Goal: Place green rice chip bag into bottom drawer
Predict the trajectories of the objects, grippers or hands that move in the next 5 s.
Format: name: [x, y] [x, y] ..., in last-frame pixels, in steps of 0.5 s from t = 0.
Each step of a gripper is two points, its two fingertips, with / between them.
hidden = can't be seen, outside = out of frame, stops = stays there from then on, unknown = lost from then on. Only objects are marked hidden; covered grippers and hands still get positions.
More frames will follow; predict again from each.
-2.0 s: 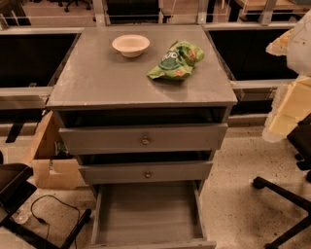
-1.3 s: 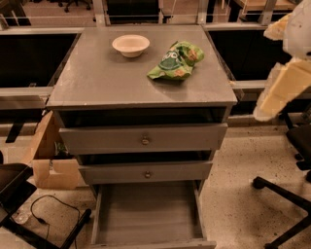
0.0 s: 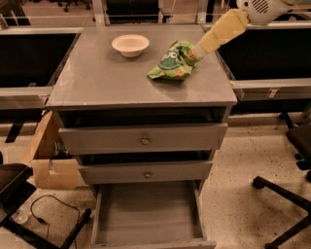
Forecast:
green rice chip bag: [176, 61] [176, 61] [176, 61] [176, 61] [176, 61] [176, 61] [176, 62] [178, 61] [182, 60] [191, 55] [217, 50]
robot gripper with yellow fingers: [198, 52]/[238, 5] [194, 50]/[234, 4] [178, 43]/[220, 6] [166, 40]/[210, 13] [161, 47]/[210, 28] [159, 55]/[208, 42] [159, 64]/[202, 53] [165, 63]/[196, 54] [172, 60]/[189, 54] [182, 55]/[198, 50] [207, 50]/[222, 43]

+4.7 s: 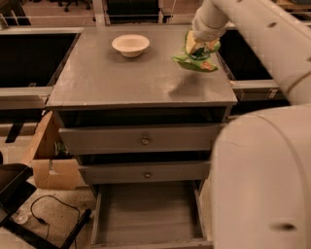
green rice chip bag: [198, 52] [226, 49] [260, 66] [290, 90] [304, 112] [301, 118] [297, 125] [272, 163] [244, 188] [220, 204] [207, 204]
robot gripper with yellow fingers: [189, 53]/[205, 47] [216, 49]/[230, 41] [249, 66]/[260, 58] [278, 93]/[287, 85] [294, 118]/[302, 109] [291, 124]/[299, 115] [287, 129]/[295, 122] [261, 165]/[271, 157] [234, 190]/[243, 182] [211, 207]/[220, 198] [199, 207]/[207, 198]

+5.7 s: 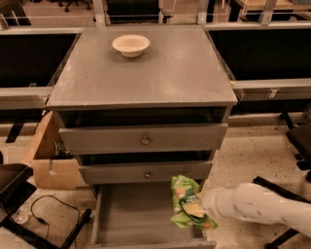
green rice chip bag: [190, 203] [172, 198] [160, 199] [165, 209] [167, 212] [169, 210] [170, 215] stops
robot gripper with yellow fingers: [183, 207]/[190, 199] [165, 201]/[172, 194] [156, 203]/[162, 196] [161, 211]/[167, 204] [163, 214]/[169, 207] [164, 213]/[171, 205] [161, 219]/[177, 199] [160, 224]/[180, 196] [158, 231]/[186, 192] [164, 220]/[192, 180] [162, 211]/[193, 169]

